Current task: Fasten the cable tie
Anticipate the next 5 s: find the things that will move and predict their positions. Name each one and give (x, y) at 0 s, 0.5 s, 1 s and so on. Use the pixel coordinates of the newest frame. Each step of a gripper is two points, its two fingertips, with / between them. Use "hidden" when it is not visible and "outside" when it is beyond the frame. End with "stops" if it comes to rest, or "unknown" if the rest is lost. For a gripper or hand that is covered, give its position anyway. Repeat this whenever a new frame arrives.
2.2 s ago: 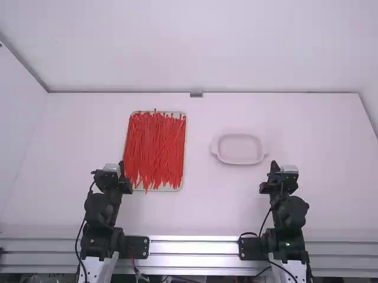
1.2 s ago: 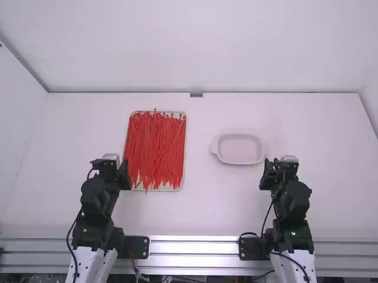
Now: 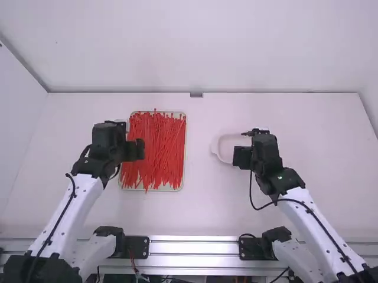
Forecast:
robot's left gripper: (121, 145)/(144, 144) (123, 141)/(147, 140) (125, 128)/(150, 128) (126, 112)/(151, 114) (136, 109)/(159, 110) (148, 120)/(166, 121) (156, 128)/(170, 129) (154, 130)/(164, 130) (156, 129)/(163, 129) (156, 132)/(162, 132) (157, 132)/(162, 132)

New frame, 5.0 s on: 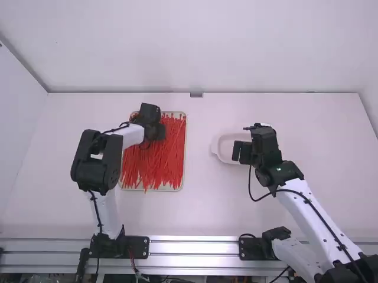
red cable tie: (149, 149) (149, 149) (149, 149) (149, 149) (148, 148) (146, 144) (138, 139) (139, 136) (158, 133) (183, 134) (195, 135)
robot's left gripper: (157, 132)/(162, 132) (158, 133)/(161, 133) (156, 133)/(160, 133) (157, 133)/(159, 133) (157, 130)/(158, 130) (151, 121)/(152, 121) (137, 94)/(139, 94) (136, 109)/(137, 109) (162, 102)/(163, 102) (187, 101)/(188, 102) (198, 104)/(198, 104)
robot's right gripper: (237, 144)/(264, 146) (237, 144)/(264, 146) (237, 144)/(264, 146) (237, 144)/(264, 146) (237, 144)/(263, 146) (236, 144)/(263, 146) (236, 145)/(262, 146) (223, 143)/(249, 141) (202, 137)/(225, 126) (193, 140)/(211, 122) (189, 138)/(201, 123)

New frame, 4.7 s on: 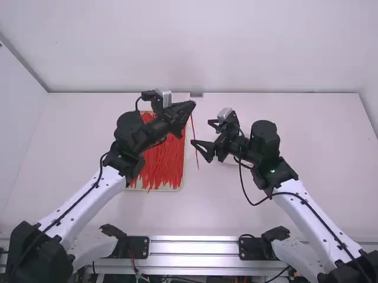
red cable tie: (194, 134) (195, 135) (197, 135) (198, 136) (214, 128) (226, 105) (220, 98) (203, 114) (190, 114) (190, 110) (191, 106)
robot's left gripper: (194, 103)/(195, 104) (196, 104)/(197, 104) (195, 104)/(196, 104) (193, 102)/(197, 104) (165, 88)/(184, 95) (165, 75)/(183, 92) (182, 74)/(193, 96) (193, 84)/(192, 106) (194, 82)/(191, 105) (193, 82)/(190, 103) (192, 81)/(191, 89)
robot's right gripper: (192, 139)/(209, 121) (189, 136)/(194, 129) (190, 134)/(192, 131) (193, 131)/(193, 131) (212, 122)/(212, 122) (225, 99)/(225, 99) (216, 93)/(216, 93) (199, 111)/(199, 111) (185, 112)/(185, 112) (190, 99)/(190, 99) (187, 102)/(187, 102)

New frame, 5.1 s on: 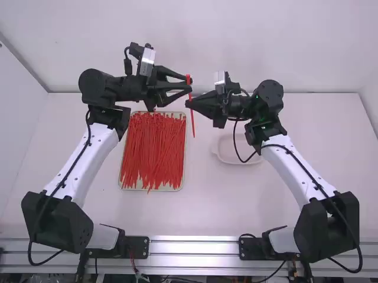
red cable tie: (191, 106) (191, 106) (188, 107) (185, 104) (184, 107) (187, 118) (189, 124) (187, 123) stops
robot's left gripper: (192, 81)/(191, 88) (191, 83)/(191, 83) (187, 78)/(187, 78) (183, 73)/(183, 73) (184, 77)/(184, 77) (186, 84)/(186, 84) (188, 86)/(188, 86) (177, 84)/(177, 84) (178, 86)/(178, 86) stops
robot's right gripper: (187, 102)/(187, 102) (187, 102)/(187, 102) (205, 115)/(206, 87) (216, 124)/(215, 98) (208, 145)/(207, 114) (209, 143)/(205, 117) (196, 144)/(191, 124) (193, 150)/(190, 129) (189, 147)/(188, 139) (189, 144)/(188, 142) (188, 142)/(188, 142)

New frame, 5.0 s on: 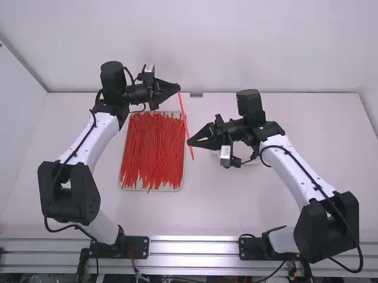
red cable tie: (185, 121) (185, 121) (184, 119) (183, 117) (183, 115) (185, 114) (186, 113) (187, 114) (187, 116) (189, 115) (190, 114)
robot's left gripper: (180, 87)/(180, 87) (180, 87)/(180, 87) (180, 91)/(180, 91) (180, 93)/(180, 93) (182, 91)/(182, 91) (184, 87)/(184, 87) (185, 92)/(185, 92) (185, 93)/(185, 93) (185, 98)/(185, 98) (193, 100)/(193, 100) (193, 99)/(193, 99)
robot's right gripper: (188, 142)/(188, 142) (188, 142)/(188, 142) (188, 140)/(188, 140) (189, 136)/(189, 136) (183, 118)/(183, 118) (192, 107)/(192, 107) (188, 121)/(188, 121) (190, 119)/(190, 119) (190, 122)/(190, 122) (187, 121)/(187, 121) (189, 118)/(189, 118)

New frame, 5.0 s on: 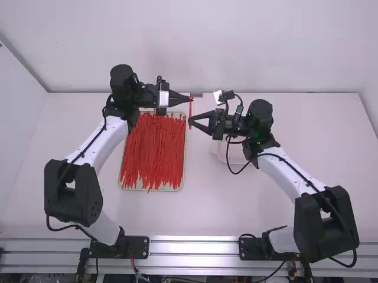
red cable tie: (190, 114) (191, 114) (191, 114) (191, 112) (192, 112) (193, 112) (193, 113) (195, 122) (198, 126) stops
robot's left gripper: (193, 99)/(193, 99) (193, 101)/(193, 101) (193, 102)/(193, 102) (193, 104)/(193, 104) (194, 108)/(194, 108) (196, 109)/(196, 109) (196, 109)/(196, 109) (198, 120)/(198, 120) (201, 122)/(201, 122) stops
robot's right gripper: (189, 118)/(189, 118) (190, 118)/(190, 118) (190, 116)/(190, 116) (190, 112)/(190, 112) (192, 112)/(192, 112) (193, 110)/(193, 110) (194, 113)/(195, 110) (203, 109)/(204, 105) (200, 110)/(201, 107) stops

